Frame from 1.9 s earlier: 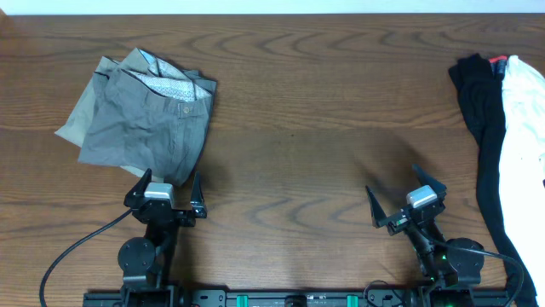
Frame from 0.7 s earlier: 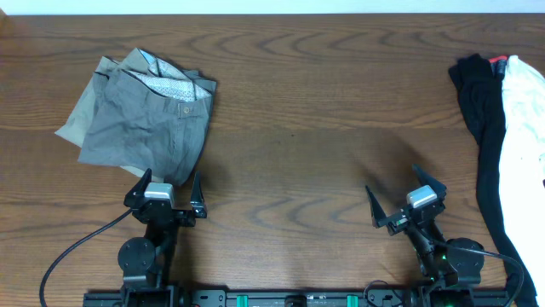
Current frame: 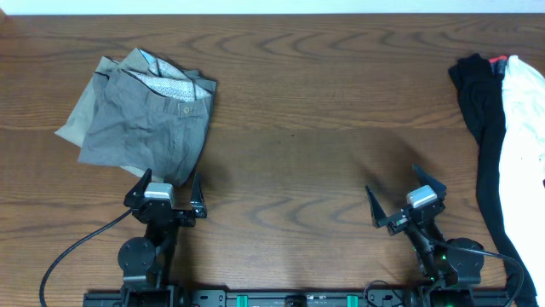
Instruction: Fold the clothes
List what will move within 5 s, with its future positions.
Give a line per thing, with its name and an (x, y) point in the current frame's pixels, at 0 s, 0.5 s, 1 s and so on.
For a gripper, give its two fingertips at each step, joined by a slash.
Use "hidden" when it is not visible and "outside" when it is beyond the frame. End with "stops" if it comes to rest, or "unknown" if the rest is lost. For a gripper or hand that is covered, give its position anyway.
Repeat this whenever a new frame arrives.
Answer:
robot's left gripper: (153, 170)/(198, 173) (153, 170)/(198, 173) (153, 170)/(198, 173) (153, 170)/(198, 173) (153, 170)/(198, 173) (153, 170)/(198, 173) (153, 170)/(198, 173) (153, 170)/(198, 173) (153, 170)/(198, 173) (154, 170)/(199, 173) (175, 176)/(212, 177)
robot's right gripper: (366, 187)/(409, 166) (366, 187)/(409, 166) (366, 187)/(409, 166) (366, 187)/(409, 166) (366, 187)/(409, 166) (366, 187)/(409, 166) (366, 187)/(409, 166) (366, 187)/(409, 166) (366, 187)/(409, 166) (366, 187)/(409, 166) (357, 195)/(397, 165)

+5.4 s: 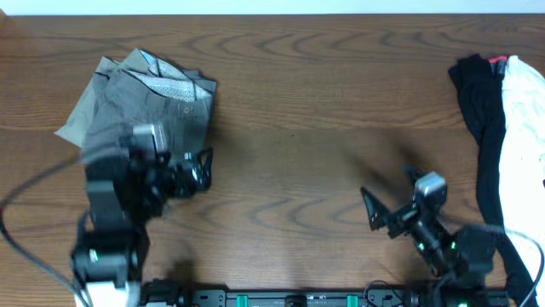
white printed t-shirt: (525, 162) (525, 162) (525, 162) (525, 162) (525, 162) (528, 149) (505, 130) (380, 155) (341, 154) (334, 153) (334, 153)
robot's left gripper: (171, 148)/(211, 144) (177, 125)/(215, 118) (179, 141)/(218, 135) (179, 143)/(218, 136) (179, 144)/(218, 138) (179, 145)/(218, 139) (175, 126)/(215, 121) (150, 110)/(199, 113) (164, 120)/(208, 120) (217, 135)/(253, 137) (218, 139)/(254, 142)
robot's right gripper: (363, 186)/(402, 167) (356, 141)/(389, 128) (438, 81)/(475, 96) (523, 108)/outside (519, 118)/(536, 134) (525, 112)/(525, 112) (485, 27)/(485, 27) (289, 104)/(294, 102) (355, 81)/(379, 81) (322, 113)/(342, 112) (323, 107)/(324, 107)

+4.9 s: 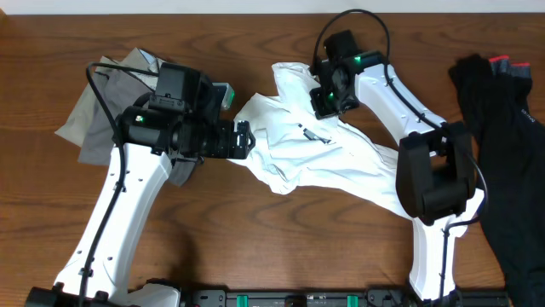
white printed t-shirt: (334, 153) (334, 153) (334, 151) (338, 136) (344, 119) (345, 115) (345, 115) (345, 115) (345, 115) (346, 114) (348, 109)
robot's left gripper: (218, 139)/(255, 142) (213, 139)/(251, 142) (211, 138)/(249, 141) (211, 138)/(249, 141) (211, 133)/(251, 139) (223, 144)/(253, 148) (231, 148)/(262, 154) stops
robot's right gripper: (319, 111)/(319, 111) (325, 117)/(344, 115) (325, 119)/(325, 119) (368, 18)/(388, 14) (376, 82)/(408, 82) (392, 108)/(418, 115) (469, 150)/(472, 153) (507, 168)/(510, 172) (422, 126)/(434, 134) (421, 129)/(421, 129) (471, 58)/(471, 58)

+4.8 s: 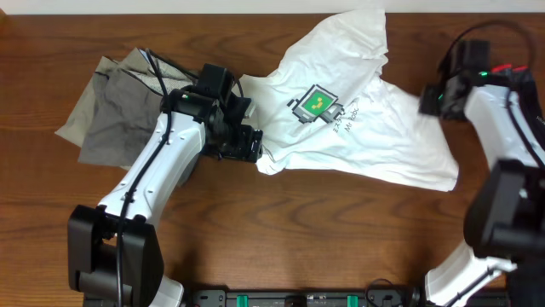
white printed t-shirt: (347, 113) (350, 102) (347, 104) (347, 104) (344, 104) (357, 94) (336, 100) (337, 104) (345, 106) (310, 124) (302, 129)
robot's left gripper: (231, 149)/(262, 154) (231, 149)/(262, 154) (233, 147)/(263, 153) (279, 147)/(307, 158) (298, 164)/(307, 169) (282, 128)/(283, 129) (238, 93)/(239, 93) (234, 98)/(235, 98) (213, 93)/(214, 93) (201, 89)/(202, 89) (201, 88)/(202, 89)
robot's right gripper: (432, 103)/(432, 103) (475, 70)/(496, 77) (444, 100)/(468, 110) (419, 102)/(441, 113) (418, 103)/(439, 113) (417, 107)/(437, 118) (389, 121)/(411, 129) (360, 143)/(363, 143) (412, 95)/(412, 95) (411, 102)/(429, 105) (344, 154)/(362, 152)

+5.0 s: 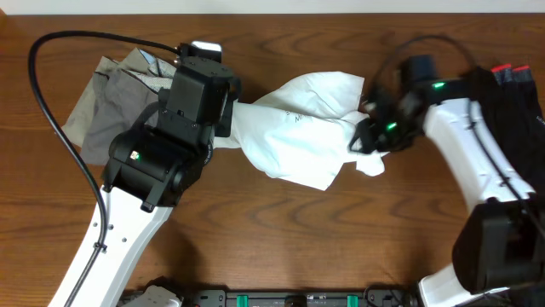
white printed t-shirt: (302, 129) (302, 129) (302, 129) (304, 132) (307, 136) (305, 136) (303, 136) (310, 126) (321, 123) (329, 128) (306, 146)
robot's left gripper: (201, 88)/(202, 89) (201, 88)/(202, 89) (201, 88)/(202, 88) (201, 89)/(202, 89) (201, 89)/(202, 89) (201, 89)/(202, 89) (201, 89)/(202, 89) (201, 89)/(202, 89) (198, 96)/(200, 96) (201, 93)/(203, 93) (141, 88)/(142, 88)
robot's right gripper: (344, 154)/(362, 152) (316, 186)/(337, 186) (324, 186)/(324, 186) (381, 125)/(381, 125) (424, 123)/(429, 125) (324, 191)/(345, 193) (319, 203)/(321, 203) (374, 137)/(374, 137) (449, 132)/(449, 132) (498, 101)/(498, 101) outside

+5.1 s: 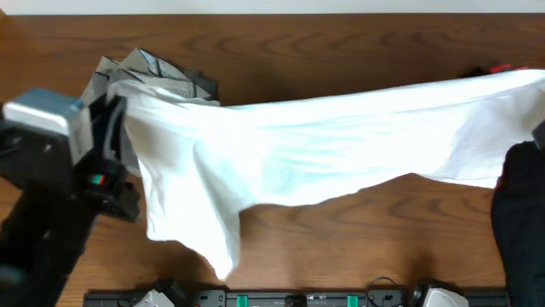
white printed t-shirt: (298, 151) (333, 152) (333, 152) (307, 159) (307, 159) (307, 159) (307, 159) (307, 159) (307, 159) (319, 152) (354, 138)
robot's left gripper: (126, 90)/(128, 90) (181, 64)/(183, 64) (233, 12)/(245, 18) (192, 22)/(238, 42) (135, 58)/(197, 67) (124, 63)/(189, 71) stops
robot's right gripper: outside (543, 88)/(543, 88) (490, 47)/(498, 51) (446, 71)/(469, 79) (362, 108)/(387, 107) (376, 116)/(378, 116) (409, 83)/(415, 83) (392, 108)/(407, 111) (395, 109)/(396, 110) (423, 78)/(423, 78) (470, 44)/(470, 44)

